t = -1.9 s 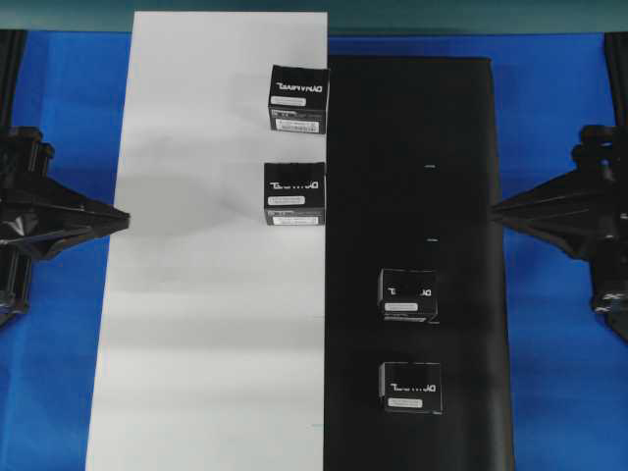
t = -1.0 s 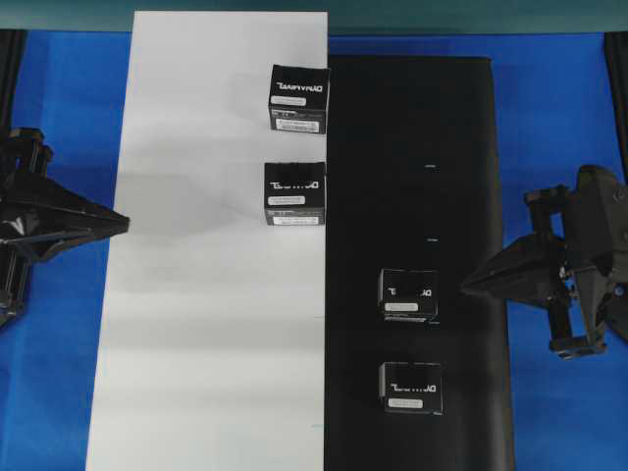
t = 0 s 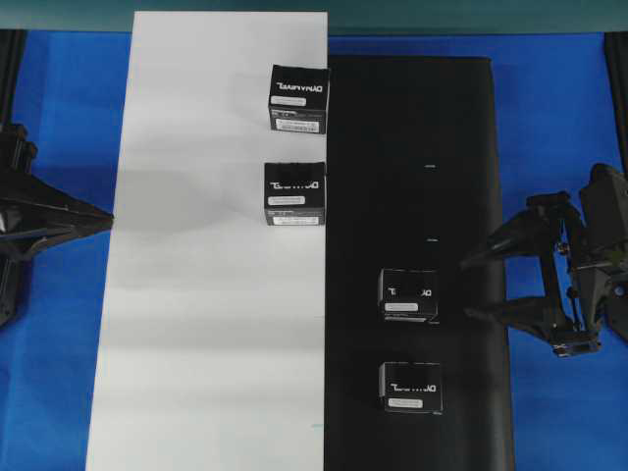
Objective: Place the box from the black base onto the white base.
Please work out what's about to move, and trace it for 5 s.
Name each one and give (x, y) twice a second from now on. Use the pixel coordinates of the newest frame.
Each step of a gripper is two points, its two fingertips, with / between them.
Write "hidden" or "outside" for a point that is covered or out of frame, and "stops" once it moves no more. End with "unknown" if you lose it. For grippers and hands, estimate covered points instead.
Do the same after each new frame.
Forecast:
black Dynamixel box: (408, 295) (408, 295) (408, 295) (408, 295) (408, 295) (408, 296) (408, 296) (410, 293) (412, 291) (394, 287) (363, 283)
robot's right gripper: (472, 320)/(463, 257) (456, 324)/(451, 254) (443, 326)/(438, 257) (432, 328)/(429, 260) (417, 333)/(414, 265) (403, 335)/(400, 268) (403, 332)/(400, 278) (403, 329)/(400, 289) (407, 324)/(403, 282) (407, 315)/(401, 268) (384, 310)/(379, 261)

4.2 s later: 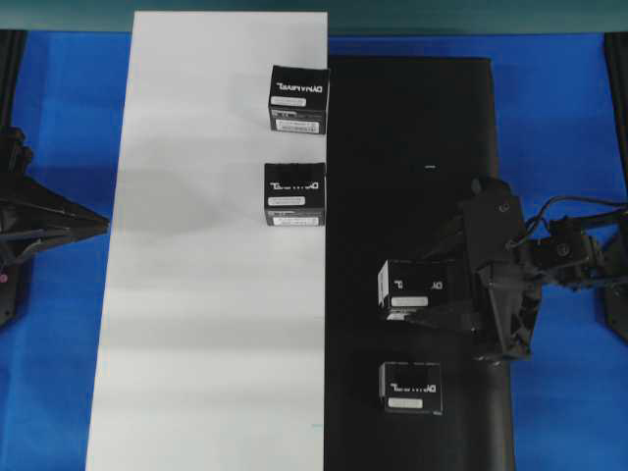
black Dynamixel box: (413, 289) (382, 285) (351, 281) (323, 280) (305, 283) (296, 286) stops
robot's right gripper: (411, 322)/(407, 278) (402, 312)/(397, 264) (362, 311)/(356, 261) (317, 315)/(312, 265) (298, 318)/(294, 270) (292, 320)/(288, 272) (292, 321)/(288, 273) (294, 322)/(291, 273) (289, 338)/(284, 257) (286, 336)/(281, 254) (311, 324)/(305, 238)

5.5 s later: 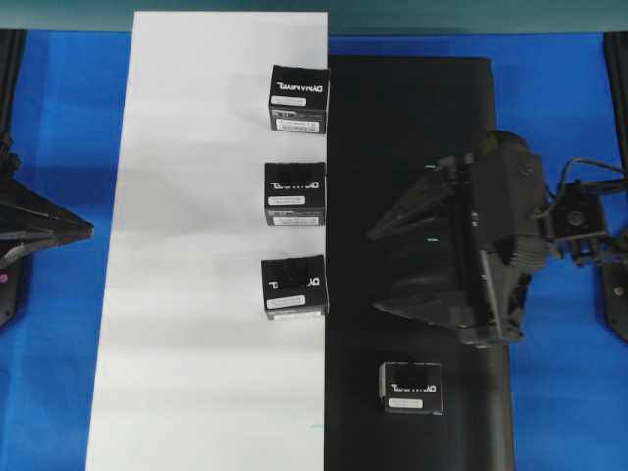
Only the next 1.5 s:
robot's right gripper: (382, 316)/(373, 228) (447, 309)/(435, 220) (494, 306)/(480, 220) (521, 294)/(508, 209)

